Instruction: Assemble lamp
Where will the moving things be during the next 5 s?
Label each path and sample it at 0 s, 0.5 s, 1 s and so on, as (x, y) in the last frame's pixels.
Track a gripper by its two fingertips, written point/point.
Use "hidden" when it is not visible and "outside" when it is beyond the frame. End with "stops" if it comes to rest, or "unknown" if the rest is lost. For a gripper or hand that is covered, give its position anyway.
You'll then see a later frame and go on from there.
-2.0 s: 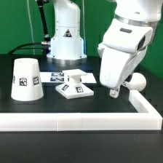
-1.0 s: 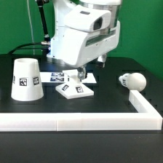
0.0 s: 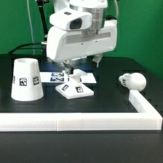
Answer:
white lamp base: (75, 85) (75, 85) (75, 85) (75, 85) (75, 85) (75, 85) (75, 85) (78, 87) (89, 93) (93, 94) (101, 95)
gripper: (70, 73)/(90, 68) (66, 73)/(86, 68) (58, 74)/(78, 70) (64, 74)/(83, 70) (64, 77)/(83, 72) (65, 80)/(82, 75) (66, 79)/(81, 75) (71, 81)/(85, 77) (84, 88)/(99, 83) (84, 87)/(101, 84) (95, 89)/(116, 87)

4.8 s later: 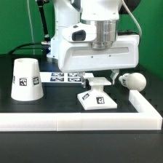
white lamp base: (97, 94) (106, 96) (116, 99) (123, 103) (124, 104) stops
gripper: (89, 87)/(108, 85) (102, 90)/(122, 88) (106, 91)/(127, 89) (113, 96)/(135, 94) (116, 99)/(139, 97) (112, 100)/(142, 97) (107, 77)/(135, 75) (119, 68)/(145, 65) (126, 69)/(149, 66) (129, 72)/(149, 68) (128, 72)/(148, 69)

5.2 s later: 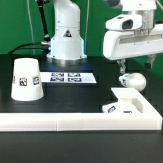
white lamp bulb: (133, 81) (133, 81) (133, 81) (133, 81) (133, 81) (133, 81) (132, 81) (122, 67) (117, 62) (116, 56) (115, 58)
gripper: (127, 73)/(147, 69) (126, 72)/(146, 68) (124, 74)/(144, 71) (127, 77)/(147, 74) (126, 83)/(146, 79) (126, 86)/(145, 83) (126, 86)/(142, 82) (112, 68)/(129, 61) (111, 71)/(129, 65) (109, 57)/(128, 52) (107, 57)/(127, 54)

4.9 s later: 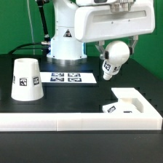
white lamp bulb: (115, 58) (112, 56) (120, 52) (126, 55) (132, 58) (135, 61) (132, 66) (130, 70) (127, 70) stops
gripper: (107, 59)/(127, 55) (103, 50)/(125, 49) (111, 46)/(133, 45) (117, 48)/(140, 47) (127, 50)/(150, 49) (125, 56)/(148, 54) (123, 61)/(145, 59) (120, 65)/(142, 63) (117, 64)/(139, 64) (116, 64)/(142, 64) (115, 56)/(142, 57)

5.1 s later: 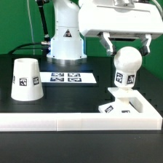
white lamp base: (121, 104) (121, 104) (121, 104) (121, 104) (122, 104) (122, 104) (124, 104) (125, 103) stops
white lamp bulb: (127, 70) (127, 70) (127, 70) (127, 70) (127, 70) (126, 70) (126, 71) (127, 70) (130, 70) stops
gripper: (115, 55)/(142, 55) (116, 53)/(143, 53) (117, 60)/(143, 57) (118, 62)/(143, 57) (114, 66)/(139, 60) (116, 66)/(136, 61) (114, 66)/(139, 62) (114, 63)/(141, 64) (119, 62)/(143, 65) (117, 62)/(148, 65) (117, 64)/(149, 63)

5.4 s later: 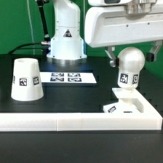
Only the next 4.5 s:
white lamp bulb: (130, 71) (129, 71) (126, 71) (126, 72) stops
gripper: (118, 66)/(148, 62) (123, 67)/(144, 61) (126, 67)/(137, 61) (131, 68)/(132, 61) (132, 69)/(125, 62) (130, 69)/(125, 63) (125, 68)/(128, 62) (119, 68)/(134, 64) (116, 67)/(138, 65) (113, 65)/(140, 66)

